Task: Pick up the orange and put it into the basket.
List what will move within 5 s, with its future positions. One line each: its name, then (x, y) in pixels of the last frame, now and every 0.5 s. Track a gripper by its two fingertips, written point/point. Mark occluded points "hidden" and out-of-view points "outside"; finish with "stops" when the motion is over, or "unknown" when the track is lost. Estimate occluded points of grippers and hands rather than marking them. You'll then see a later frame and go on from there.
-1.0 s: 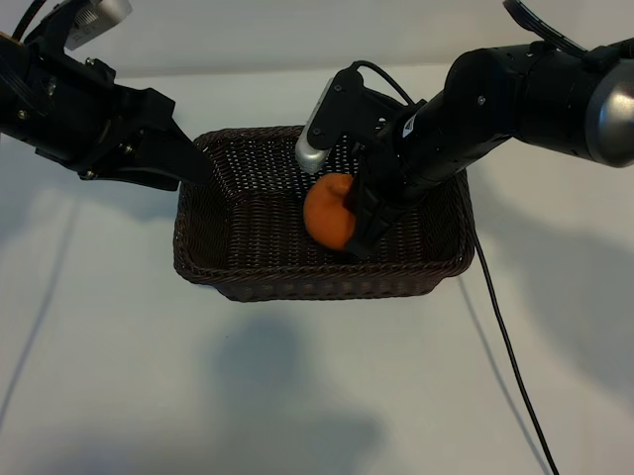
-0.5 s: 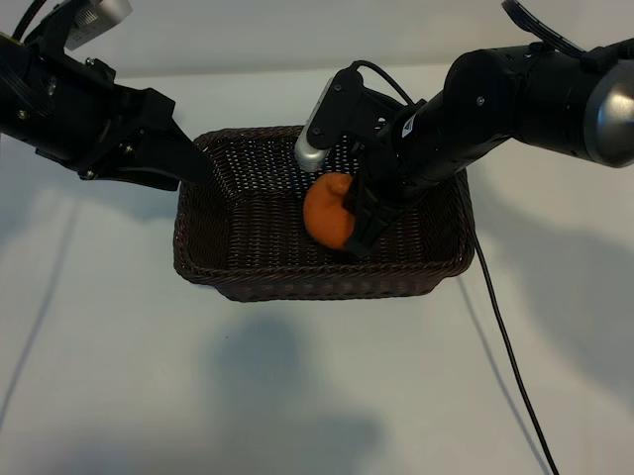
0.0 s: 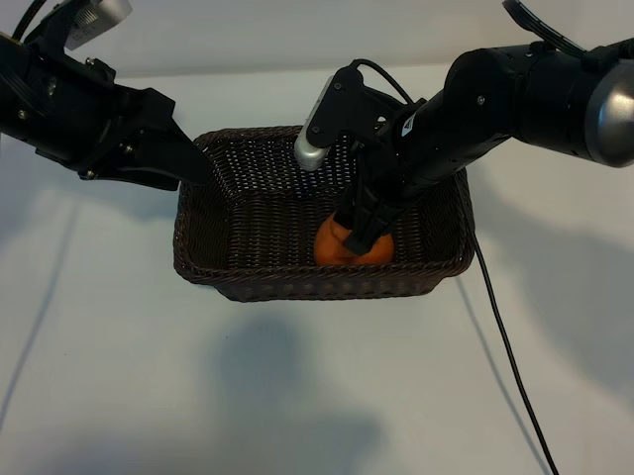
robot's right gripper: (343, 222)/(360, 188) (349, 217)/(365, 184) (363, 187)/(380, 150) (373, 174)/(393, 136) (391, 173)/(396, 166) (419, 171)/(420, 170) (508, 119)/(510, 118) (557, 104)/(559, 103) (533, 133)/(534, 132) (536, 152)/(537, 151) (534, 145)/(536, 144)

